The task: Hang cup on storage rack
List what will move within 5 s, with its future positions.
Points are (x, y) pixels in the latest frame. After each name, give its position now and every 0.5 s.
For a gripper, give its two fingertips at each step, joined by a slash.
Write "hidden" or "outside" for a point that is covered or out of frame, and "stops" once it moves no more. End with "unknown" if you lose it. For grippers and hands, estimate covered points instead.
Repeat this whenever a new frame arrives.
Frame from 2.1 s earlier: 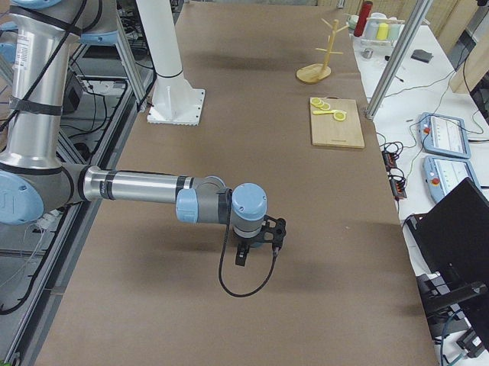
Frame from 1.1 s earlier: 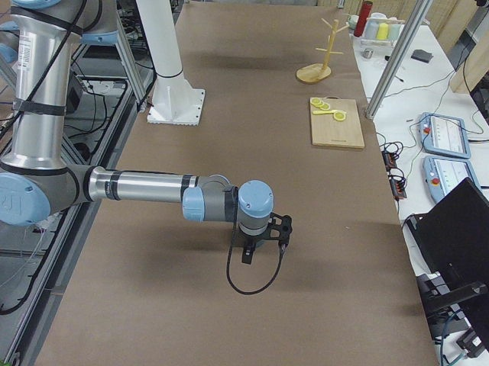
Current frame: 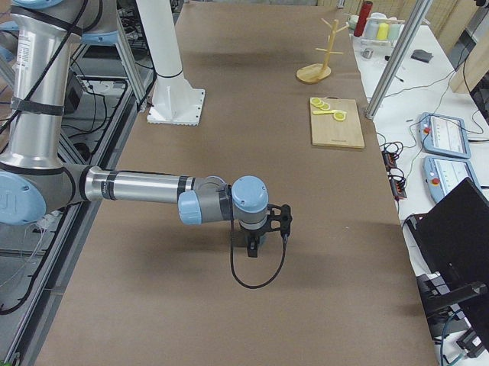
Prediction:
dark teal cup with yellow interior: (254, 233) (254, 233) (254, 233) (254, 233) (259, 221) (266, 203) (274, 185) (275, 149) (267, 114) (260, 101) (258, 103)
robot's right gripper: (257, 223)/(255, 249) (255, 217)/(255, 242) (256, 220)/(256, 245) (255, 227)/(254, 250) (255, 231)/(254, 251) (258, 236)/(257, 241) (271, 205)/(271, 206) (279, 151)/(279, 152) (266, 113)/(266, 114) (258, 103)/(257, 103) (256, 102)/(256, 102)

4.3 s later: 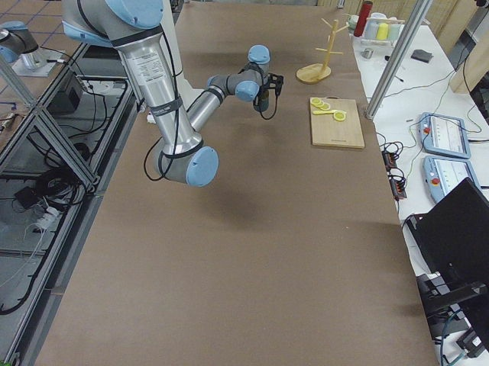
robot's left gripper: outside outside outside outside (282, 1)/(275, 2) (289, 17)/(281, 17) (283, 40)/(272, 40) (270, 64)/(258, 63) (258, 80)/(245, 81) (254, 89)/(241, 91) (255, 92)/(242, 94)
robot's right gripper: (259, 105)/(259, 105) (256, 102)/(256, 102) (255, 105)/(255, 105) (257, 107)/(257, 108) (257, 102)/(258, 108) (262, 95)/(265, 109) (274, 110)/(277, 125) (280, 133)/(284, 149) (285, 153)/(290, 170) (288, 169)/(294, 187) (289, 173)/(295, 191)

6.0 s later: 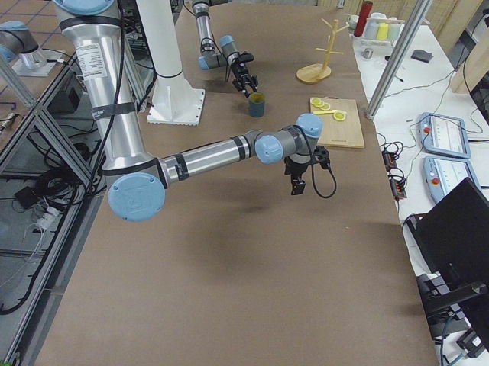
dark teal cup with yellow interior: (257, 104) (257, 104) (258, 102) (270, 91) (286, 77) (302, 62) (315, 50) (325, 41) (331, 36) stops
robot's left gripper: (256, 95)/(248, 97) (254, 96)/(250, 97) (254, 95)/(251, 96) (265, 85)/(263, 85) (284, 69)/(283, 68) (299, 54)/(299, 52) (309, 43)/(310, 39) (318, 35)/(320, 31) (324, 33)/(326, 29) stops

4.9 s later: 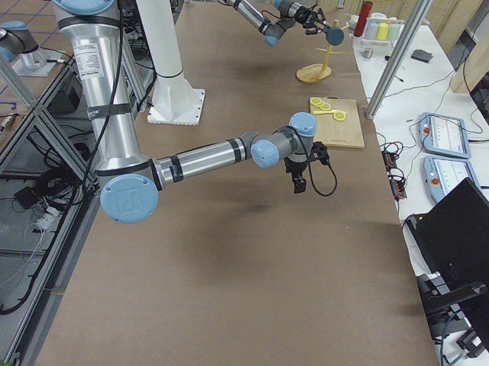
robot's left gripper: (326, 33)/(328, 29) (327, 32)/(329, 28) (326, 33)/(328, 30) (326, 33)/(328, 30) (324, 36)/(328, 28) (316, 37)/(325, 21) (302, 30)/(310, 14) (297, 27)/(298, 14) (302, 14)/(299, 10) outside/(306, 1) outside
robot's right gripper: (289, 173)/(297, 192) (289, 173)/(297, 191) (289, 172)/(297, 190) (289, 170)/(297, 188) (289, 168)/(298, 186) (289, 168)/(298, 186) (289, 168)/(297, 186) (289, 169)/(298, 187) (293, 174)/(301, 193) (295, 181)/(302, 200) (293, 188)/(299, 208)

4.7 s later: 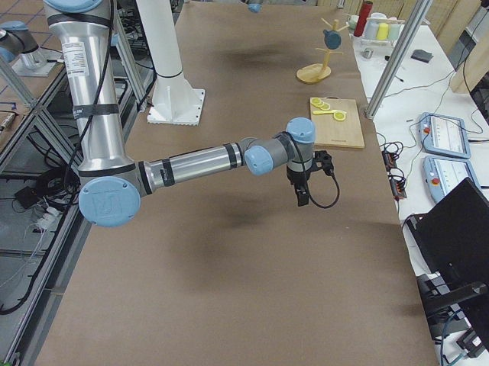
robot's left gripper: outside/(306, 0) outside outside/(294, 1) outside/(284, 2) outside/(275, 5) (267, 1)/(266, 7) (261, 2)/(260, 8) stops
robot's right gripper: (294, 185)/(301, 205) (292, 188)/(299, 208) (292, 190)/(298, 210) (287, 205)/(292, 227) (279, 226)/(283, 250) (273, 235)/(277, 261) stops

